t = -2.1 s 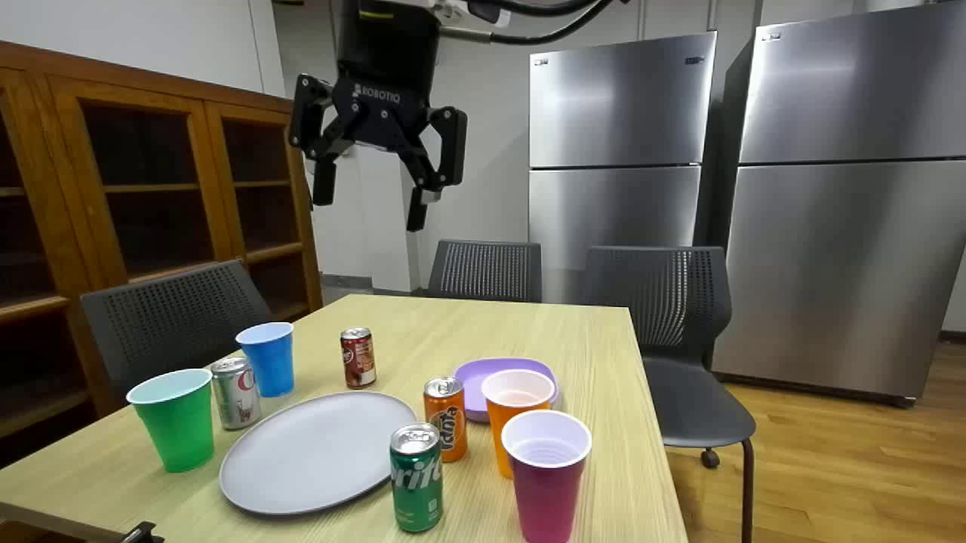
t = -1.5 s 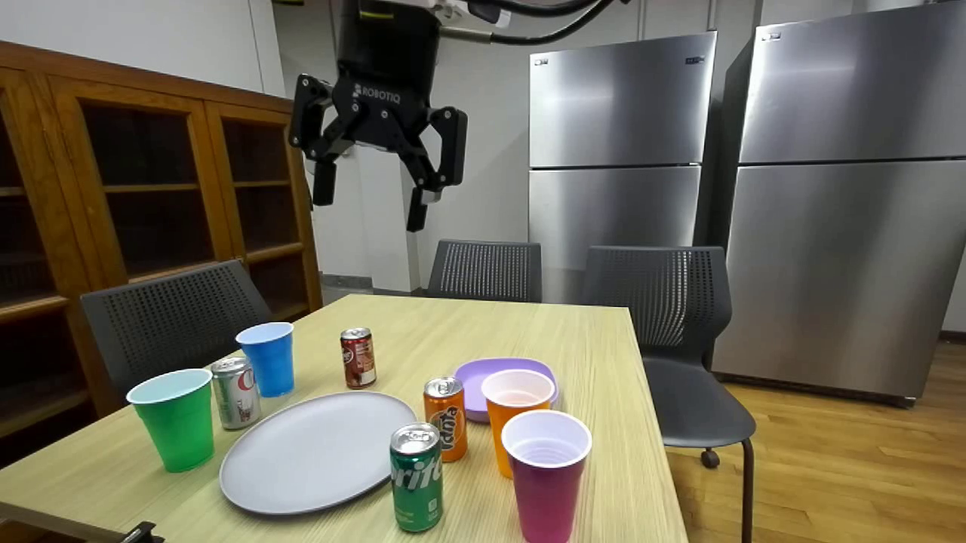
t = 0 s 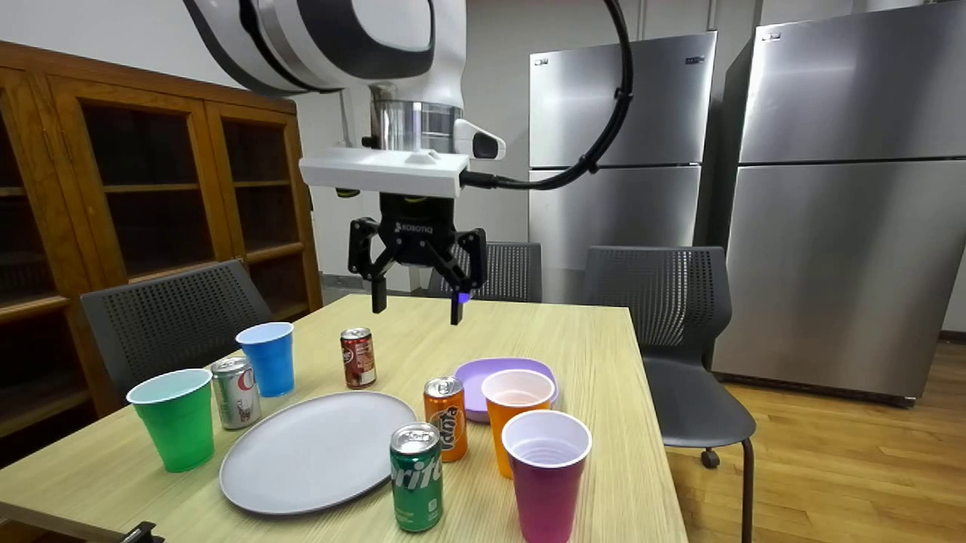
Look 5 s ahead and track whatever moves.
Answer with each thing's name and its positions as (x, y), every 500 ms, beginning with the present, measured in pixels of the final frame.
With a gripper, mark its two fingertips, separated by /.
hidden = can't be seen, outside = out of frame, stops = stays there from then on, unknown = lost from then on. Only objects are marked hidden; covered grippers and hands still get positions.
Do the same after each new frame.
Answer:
orange Fanta can: (445, 419) (445, 419) (445, 419) (445, 419) (446, 419) (447, 419) (448, 419) (444, 417) (428, 395) (409, 380) (415, 373)
gripper: (455, 322)/(383, 313) (451, 361)/(382, 355) (447, 386)/(382, 380) (456, 406)/(395, 400) (472, 410)/(414, 404) (469, 408)/(431, 405) (468, 409)/(431, 406) (465, 407)/(427, 403) (451, 384)/(414, 381) (427, 370)/(389, 368) (424, 360)/(386, 358)

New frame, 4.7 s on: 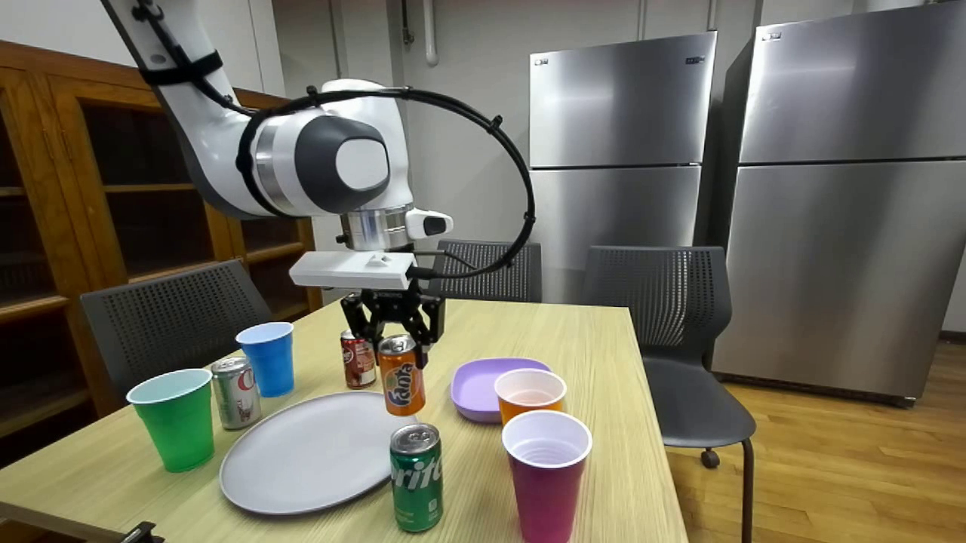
orange Fanta can: (401, 376) (427, 370) (453, 365) (478, 360) (496, 360) (511, 358) stops
gripper: (422, 365)/(384, 364) (432, 352)/(395, 350) (462, 348)/(427, 347) (497, 354)/(465, 353) (517, 356)/(486, 354) (528, 352)/(499, 349) (533, 348)/(504, 345) (534, 348)/(505, 345) (535, 349)/(503, 345) (544, 349)/(499, 344) (550, 339)/(505, 334)

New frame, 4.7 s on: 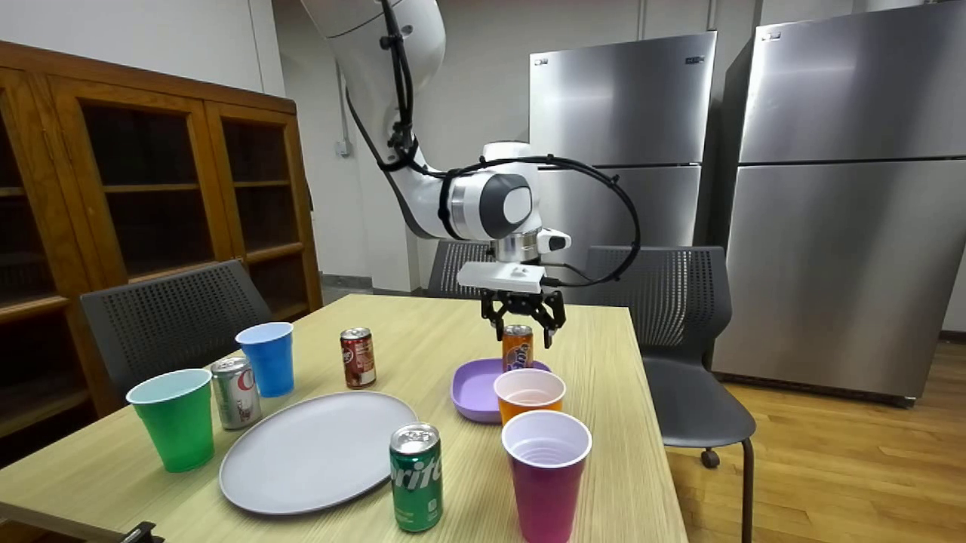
orange plastic cup: (528, 422) (528, 422) (528, 422) (528, 422) (528, 422) (528, 422) (528, 422) (528, 422) (529, 422) (528, 416) (520, 398)
gripper: (548, 346)/(503, 341) (547, 334)/(501, 329) (536, 329)/(488, 323) (529, 335)/(477, 327) (524, 352)/(469, 341) (521, 369)/(465, 356) (520, 383)/(464, 370) (521, 396)/(470, 383) (509, 394)/(492, 390) (510, 392)/(507, 391) (508, 379)/(505, 379)

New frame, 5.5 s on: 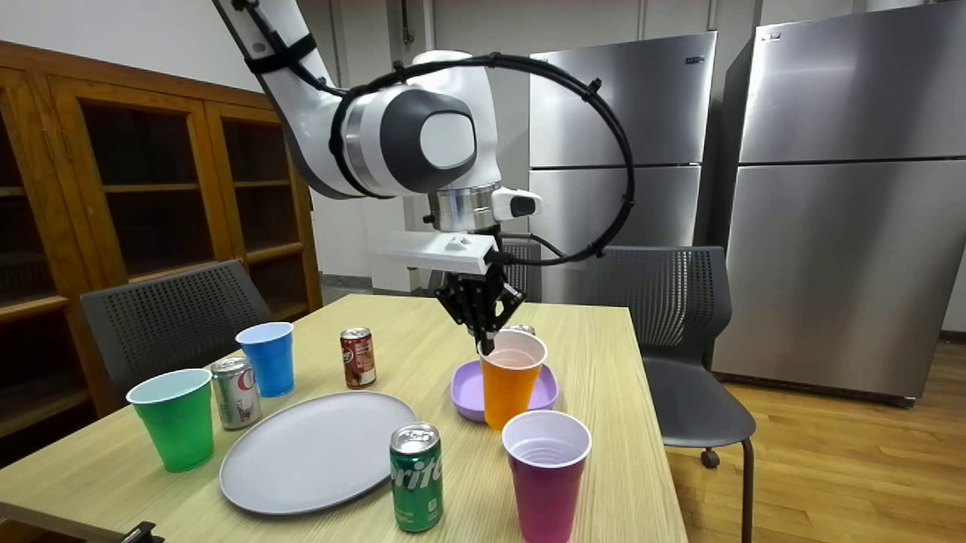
orange plastic cup: (510, 379) (477, 362) (436, 351) (392, 352) (358, 367) (352, 376) (349, 395) (359, 408) (365, 417) (363, 422) (358, 425)
gripper: (488, 352)/(485, 352) (458, 336)/(456, 336) (416, 326)/(414, 326) (368, 326)/(365, 326) (333, 341)/(330, 341) (328, 349)/(324, 349) (325, 368)/(321, 367) (334, 381)/(331, 381) (339, 390)/(336, 390) (347, 392)/(327, 394) (364, 383)/(308, 386)

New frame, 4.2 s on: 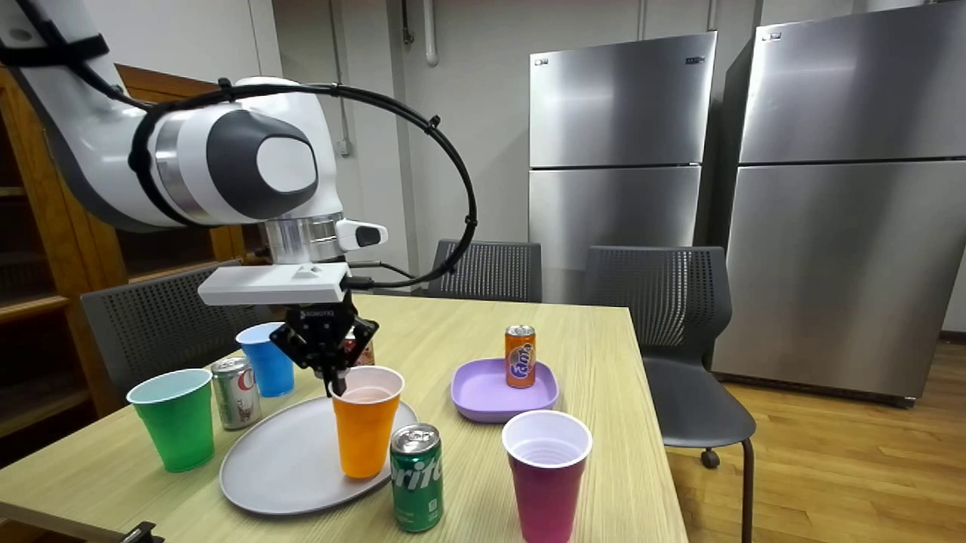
gripper: (339, 392)/(335, 393) (355, 390)/(319, 392) (365, 374)/(301, 374) (369, 342)/(307, 338) (388, 327)/(326, 320) (422, 341)/(357, 332) (452, 357)/(383, 351) (459, 393)/(388, 384) (454, 429)/(381, 417) (459, 444)/(388, 432) (461, 454)/(390, 442)

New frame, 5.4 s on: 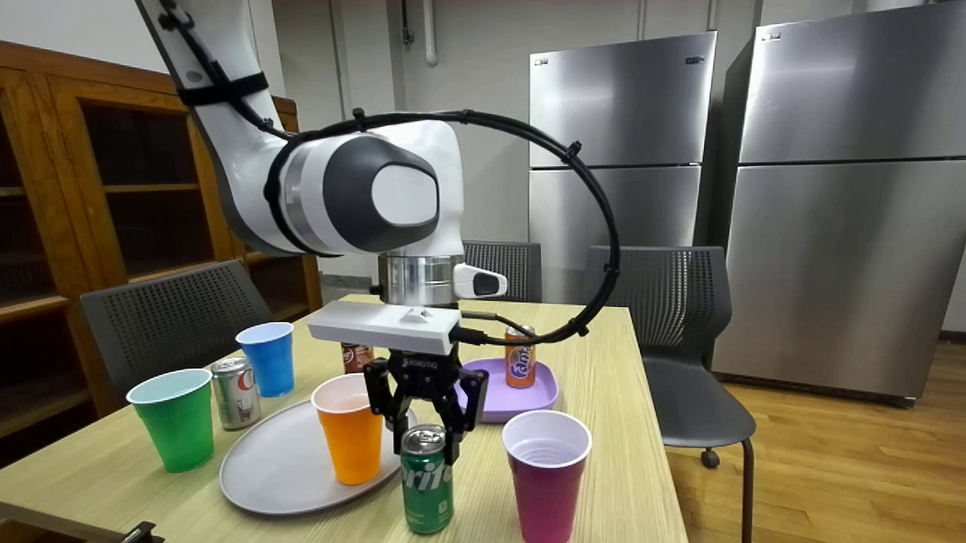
green Sprite can: (427, 480) (431, 470) (448, 424) (463, 389) (470, 378) (477, 368) (481, 362) stops
gripper: (451, 460)/(403, 452) (453, 452)/(406, 445) (471, 410)/(428, 404) (486, 364)/(447, 360) (495, 351)/(459, 348) (498, 350)/(464, 347) (498, 349)/(466, 346) (496, 348)/(465, 345) (497, 347)/(466, 344) (505, 342)/(459, 338) (504, 335)/(458, 331)

